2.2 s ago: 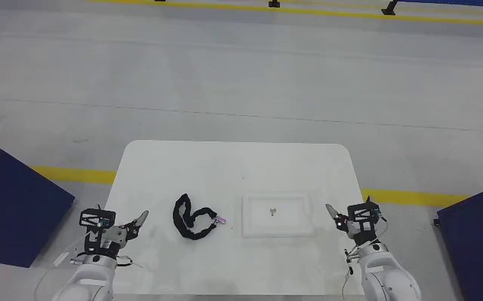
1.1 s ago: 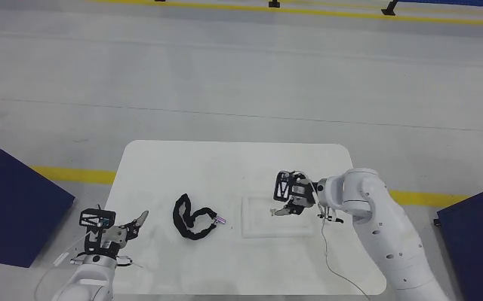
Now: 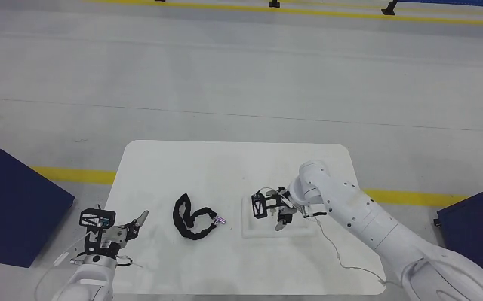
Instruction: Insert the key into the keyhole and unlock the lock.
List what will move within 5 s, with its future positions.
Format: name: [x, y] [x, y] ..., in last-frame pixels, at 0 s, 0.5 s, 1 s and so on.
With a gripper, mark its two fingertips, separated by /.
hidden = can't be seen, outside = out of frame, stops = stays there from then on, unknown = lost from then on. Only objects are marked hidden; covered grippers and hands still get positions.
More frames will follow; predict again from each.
small metal key: [273, 211] [273, 212] [273, 212] [273, 212] [272, 203] [279, 197] [292, 194] [305, 191] stops
robot's left gripper: [101, 204]/[150, 211] [101, 204]/[150, 211] [100, 204]/[150, 211] [101, 204]/[150, 211] [101, 204]/[150, 211] [101, 204]/[150, 211] [100, 204]/[150, 211] [100, 204]/[150, 211] [165, 179]/[194, 213] [192, 191]/[208, 228] [202, 194]/[211, 225]
robot's right gripper: [278, 232]/[271, 193] [273, 221]/[271, 203] [273, 219]/[271, 207] [272, 214]/[272, 214] [270, 207]/[270, 206] [277, 194]/[277, 193] [298, 190]/[298, 189] [309, 189]/[309, 189] stops

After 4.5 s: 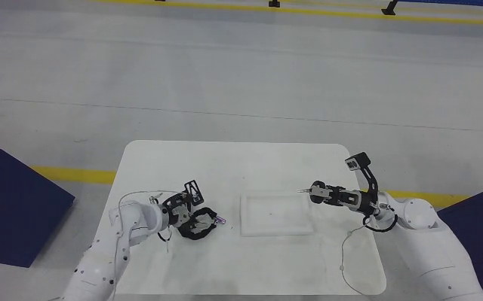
small metal key: [305, 191] [305, 191] [305, 191] [305, 191] [305, 191] [305, 191] [305, 191] [305, 191] [305, 191] [305, 191] [293, 193]
black sleeved chain lock: [195, 219] [195, 219] [195, 219] [195, 219] [196, 219] [197, 211] [203, 185] [204, 187] [203, 190] stops
robot's left gripper: [192, 191]/[208, 228] [202, 194]/[211, 225] [204, 202]/[208, 220] [204, 199]/[207, 217] [206, 207]/[207, 216] [209, 192]/[209, 193] [199, 157]/[199, 157] [202, 157]/[203, 158] [189, 153]/[190, 154] [190, 160]/[191, 161] [196, 159]/[197, 160]
robot's right gripper: [309, 189]/[309, 189] [309, 189]/[309, 189] [309, 189]/[309, 189] [309, 189]/[309, 189] [309, 189]/[309, 189] [309, 189]/[309, 189] [309, 189]/[309, 189] [309, 189]/[309, 189] [309, 189]/[309, 189] [309, 189]/[309, 189] [296, 196]/[296, 196]

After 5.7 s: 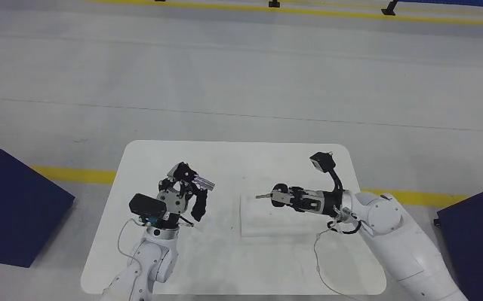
small metal key: [266, 196] [254, 194] [245, 192] [240, 190] [236, 188] [232, 187] [231, 187] [232, 186] [230, 187] [230, 186] [234, 190]
black sleeved chain lock: [197, 192] [200, 192] [203, 193] [204, 193] stops
robot's left gripper: [186, 161]/[187, 161] [185, 164]/[187, 164] [187, 166]/[188, 166] [189, 167]/[190, 167] [189, 167]/[190, 167] [189, 167]/[190, 167] [189, 167]/[190, 167] [189, 167]/[190, 167] [189, 167]/[190, 167] [189, 167]/[190, 167] [193, 168]/[194, 168]
robot's right gripper: [270, 194]/[270, 194] [258, 196]/[258, 196] [248, 189]/[248, 189] [245, 188]/[245, 188] [240, 188]/[240, 188] [236, 187]/[236, 187] [235, 187]/[235, 187] [235, 185]/[235, 185] [234, 186]/[234, 186] [232, 186]/[232, 186] [238, 186]/[238, 186]

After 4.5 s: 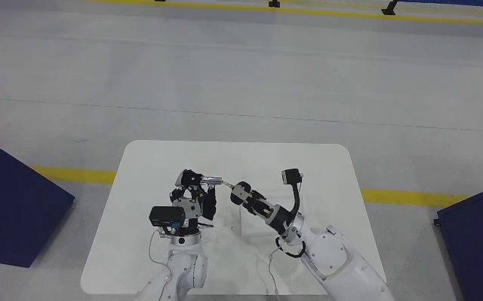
small metal key: [230, 186] [234, 190] [237, 193] [238, 194] [237, 193] [237, 193] [235, 193] [235, 193] [233, 192] stops
robot's right gripper: [232, 186]/[232, 186] [238, 186]/[238, 186] [242, 193]/[242, 193] [240, 194]/[240, 194] [240, 193]/[240, 193] [240, 193]/[240, 193] [239, 193]/[239, 193] [238, 193]/[238, 193] [235, 193]/[235, 193] [233, 193]/[233, 193] [231, 195]/[231, 195]

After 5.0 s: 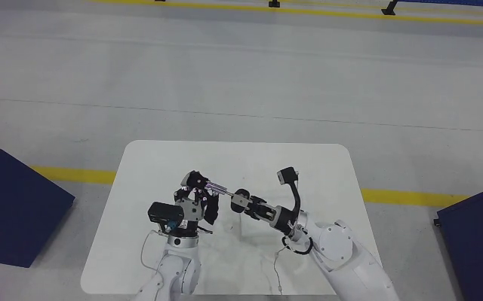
small metal key: [230, 194] [230, 195] [231, 195] [232, 195] [232, 195] [231, 198] [232, 198] [236, 195] [238, 195] stops
robot's left gripper: [197, 169]/[198, 169] [199, 169]/[200, 170] [196, 169]/[197, 169] [194, 169]/[196, 169] [195, 169]/[196, 169] [196, 169]/[197, 169] [199, 170]/[200, 170] [202, 171]/[203, 171] [202, 171]/[204, 171] [203, 171]/[204, 171] [206, 172]/[208, 173]
robot's right gripper: [231, 195]/[231, 195] [230, 195]/[230, 195] [229, 194]/[229, 193] [245, 196]/[244, 193] [239, 194]/[239, 194] [234, 196]/[234, 196] [233, 194]/[233, 194] [238, 189]/[237, 189] [237, 190]/[237, 191] [239, 190]/[239, 191] [241, 189]/[241, 189]

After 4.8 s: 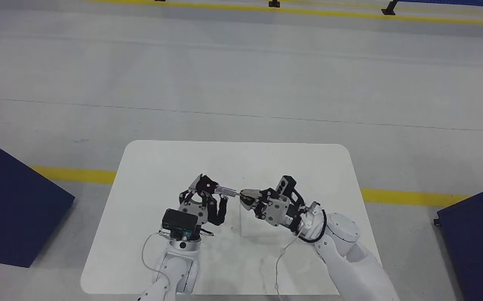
small metal key: [240, 194] [242, 194] [241, 195] [240, 196] [239, 195] [235, 177] [232, 155] [226, 172] [218, 192] [214, 186] [218, 186]
black sleeved chain lock: [216, 199] [217, 200] [216, 200] [212, 210] [211, 212] [208, 191] [205, 164] [203, 167] [200, 179] stops
robot's left gripper: [205, 172]/[206, 172] [207, 173]/[209, 173] [207, 172]/[208, 173] [200, 169]/[202, 169] [200, 169]/[201, 169] [194, 155]/[196, 155] [195, 108]/[196, 109] [191, 135]/[192, 135] [195, 171]/[196, 171] [187, 177]/[188, 178] [171, 174]/[193, 186]
robot's right gripper: [241, 188]/[241, 189] [242, 189]/[241, 190] [241, 190]/[241, 191] [241, 192]/[241, 192] [242, 189]/[241, 192] [279, 173]/[256, 207] stops

